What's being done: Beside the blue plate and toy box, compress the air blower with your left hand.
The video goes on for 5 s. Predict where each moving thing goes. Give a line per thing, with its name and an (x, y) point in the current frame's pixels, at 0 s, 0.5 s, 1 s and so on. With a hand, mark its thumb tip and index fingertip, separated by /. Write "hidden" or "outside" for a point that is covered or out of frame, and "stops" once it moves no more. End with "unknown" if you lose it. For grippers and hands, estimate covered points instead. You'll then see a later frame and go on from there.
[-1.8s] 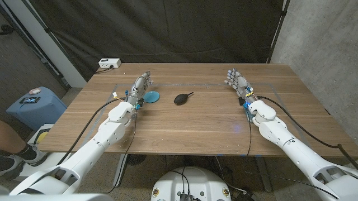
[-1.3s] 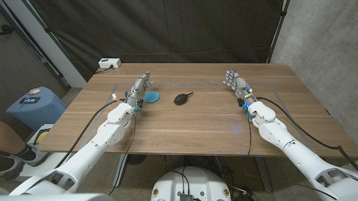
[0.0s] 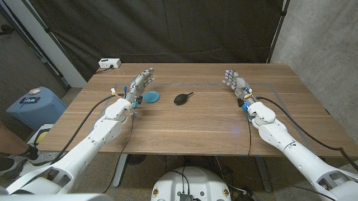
left hand: (149, 71)/(152, 69) (153, 71)/(157, 69) (156, 71)/(160, 68) (159, 72)/(164, 69) (163, 73)/(167, 71) (167, 75)/(170, 73) (171, 77)/(173, 75) (175, 78)/(175, 77) (178, 80)/(176, 79) (181, 83)/(178, 82) (182, 85)/(179, 84)
right hand: (232, 70)/(227, 71) (232, 70)/(227, 70) (234, 69)/(228, 69) (235, 69)/(230, 69) (237, 70)/(232, 69) (239, 70)/(233, 70) (240, 70)/(235, 70) stops

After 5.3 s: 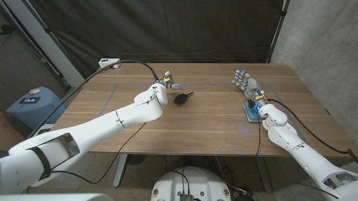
left hand: (182, 87)/(179, 85) (183, 89)/(180, 87) (185, 90)/(180, 89) (186, 91)/(181, 89) (187, 92)/(182, 90) (189, 94)/(183, 91) (189, 95)/(183, 92) (189, 96)/(182, 92) (188, 97)/(181, 92) stops
right hand: (243, 71)/(238, 71) (245, 71)/(239, 71) (247, 72)/(241, 72) (248, 72)/(241, 72) (249, 72)/(242, 72) (250, 73)/(244, 73) (250, 73)/(244, 74) (252, 75)/(245, 75) (253, 76)/(246, 76) (254, 78)/(248, 77) (256, 73)/(249, 72)

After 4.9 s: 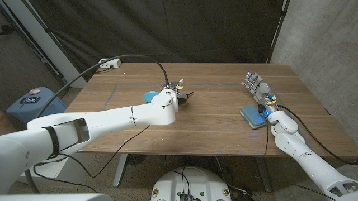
right hand: (256, 74)/(249, 73) (256, 67)/(248, 66) (255, 66)/(247, 66) (255, 66)/(248, 66) (255, 67)/(248, 67) (255, 68)/(248, 68) (256, 68)/(249, 68) (257, 68)/(249, 68) (258, 70)/(251, 70) stops

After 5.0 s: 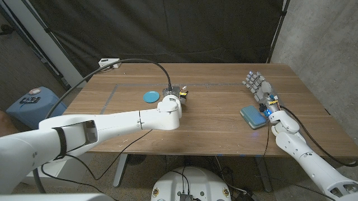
black rubber air blower: (180, 97) (181, 97) (181, 96) (183, 93) (184, 90) (186, 87) (187, 85) (188, 82) (189, 80) (189, 78) (189, 77)
left hand: (185, 102)/(176, 94) (185, 101)/(177, 94) (184, 100)/(178, 92) (184, 98)/(180, 89) (185, 94)/(182, 86) (187, 91)/(183, 84) (187, 89)/(184, 82) (188, 86)/(185, 80) (188, 84)/(186, 78) (189, 81)/(186, 76) (189, 80)/(186, 75)

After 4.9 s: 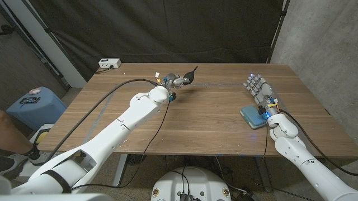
robot's left hand: (186, 82) (189, 81) (191, 81) (194, 79) stops

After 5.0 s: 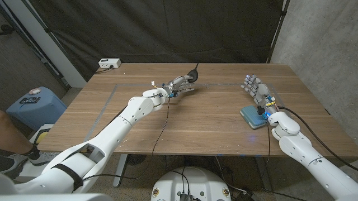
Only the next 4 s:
right hand: (254, 76)/(248, 76) (253, 77)/(247, 77) (250, 78)/(244, 78) (248, 77)/(242, 78) stops

